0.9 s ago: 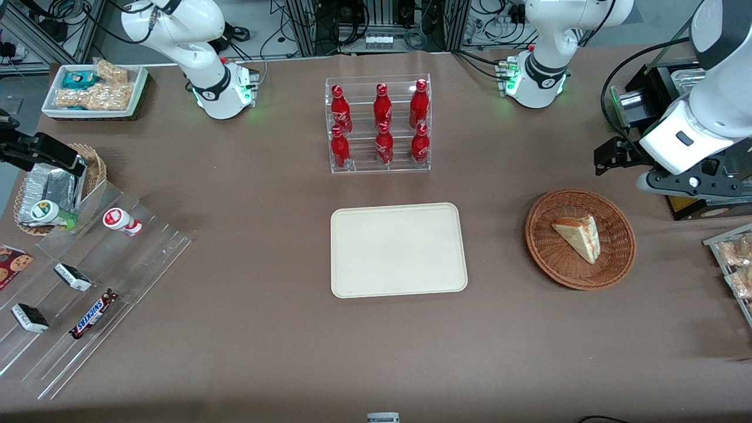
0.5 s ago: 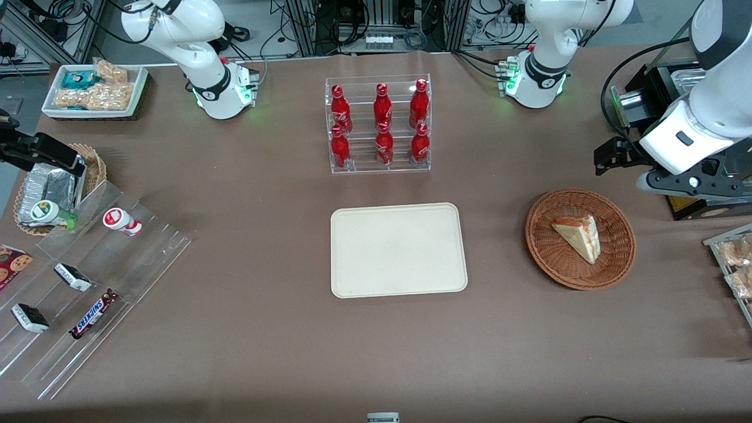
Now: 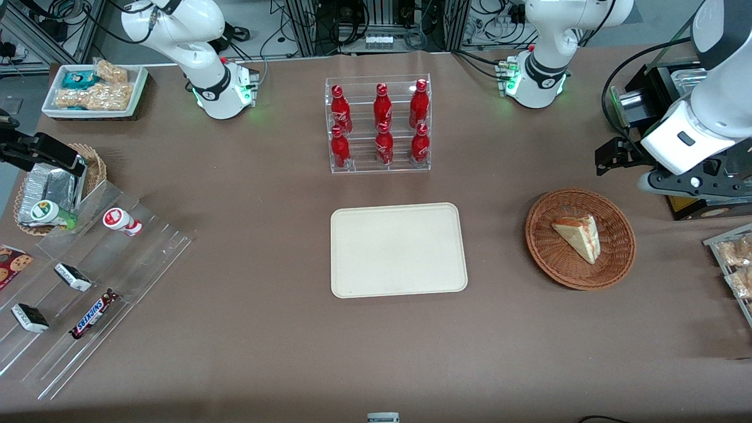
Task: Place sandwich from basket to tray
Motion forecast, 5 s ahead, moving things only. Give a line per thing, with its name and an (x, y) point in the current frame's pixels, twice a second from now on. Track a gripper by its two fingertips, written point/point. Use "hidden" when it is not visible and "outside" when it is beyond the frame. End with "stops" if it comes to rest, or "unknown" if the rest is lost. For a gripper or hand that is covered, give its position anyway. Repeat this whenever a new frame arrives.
triangular sandwich: (579, 236) (579, 236) (579, 236) (579, 236) (579, 236) (579, 236) (569, 242) (522, 246) (461, 248) (400, 250) (396, 250)
gripper: (600, 171)/(649, 177) (603, 176)/(650, 180) (599, 200)/(641, 201) (583, 217)/(616, 209) (584, 232)/(604, 209) (581, 236)/(592, 218) (585, 235)/(590, 227) (508, 241)/(514, 236) (422, 233)/(429, 231) (396, 232)/(401, 231) (394, 240)/(400, 238)

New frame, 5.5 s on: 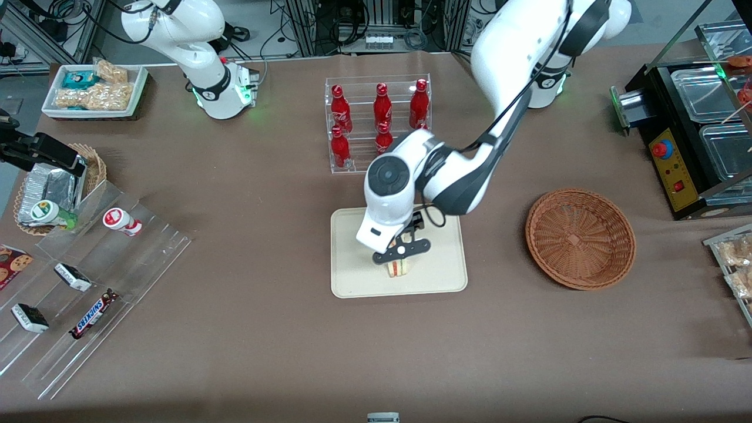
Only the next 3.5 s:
gripper: (377, 243)/(408, 234) (430, 231)/(468, 218) (536, 232)/(576, 221) (603, 202)/(646, 197) (628, 175)/(677, 177) stops

